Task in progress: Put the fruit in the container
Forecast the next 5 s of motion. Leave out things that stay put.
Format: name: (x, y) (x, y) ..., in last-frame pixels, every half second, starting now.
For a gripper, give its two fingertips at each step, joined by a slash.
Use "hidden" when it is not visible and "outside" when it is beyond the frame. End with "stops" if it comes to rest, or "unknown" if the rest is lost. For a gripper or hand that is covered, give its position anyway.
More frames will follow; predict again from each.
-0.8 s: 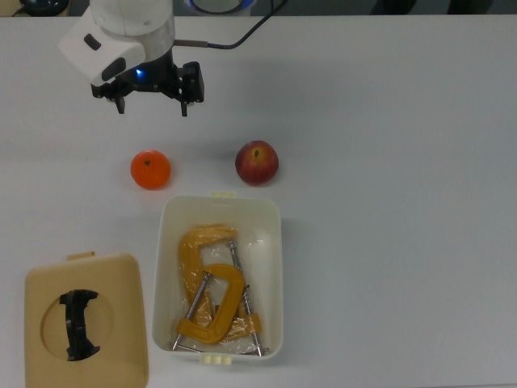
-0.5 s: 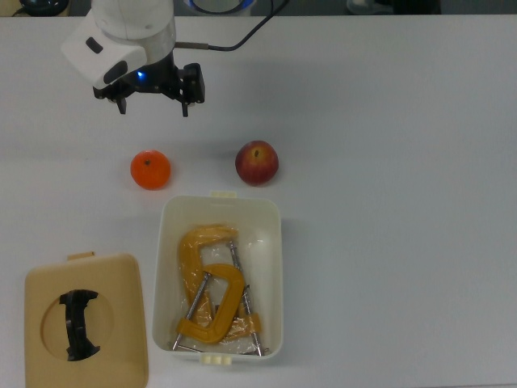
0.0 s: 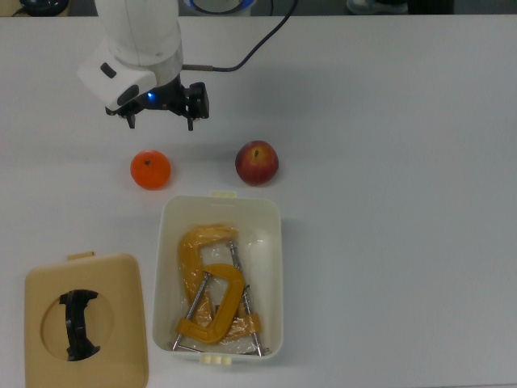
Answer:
orange: (150, 170) (150, 170) (150, 170) (145, 170) (136, 171) (143, 175) (183, 215) (193, 242) (193, 247) stops
gripper: (136, 124)/(189, 126) (128, 147)/(178, 151) (119, 156)/(167, 160) (126, 164)/(168, 168) (120, 165)/(159, 171) (127, 166)/(169, 177) (177, 207)/(217, 222) (169, 205)/(218, 225) (201, 155)/(252, 172) (235, 141)/(282, 151) (234, 153)/(278, 161)

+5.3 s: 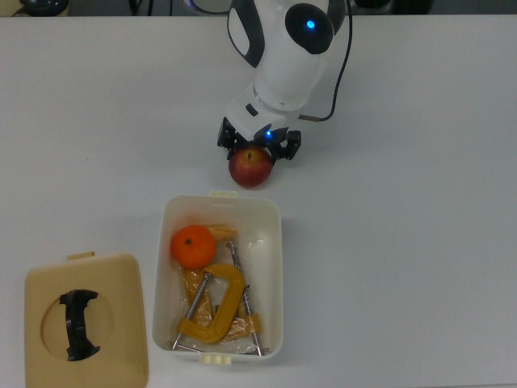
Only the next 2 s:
red apple: (250, 166) (238, 154) (205, 167) (226, 222) (247, 253)
gripper: (233, 158)/(271, 165) (221, 148)/(263, 159) (190, 158)/(236, 172) (196, 198)/(242, 215) (191, 188)/(242, 207)

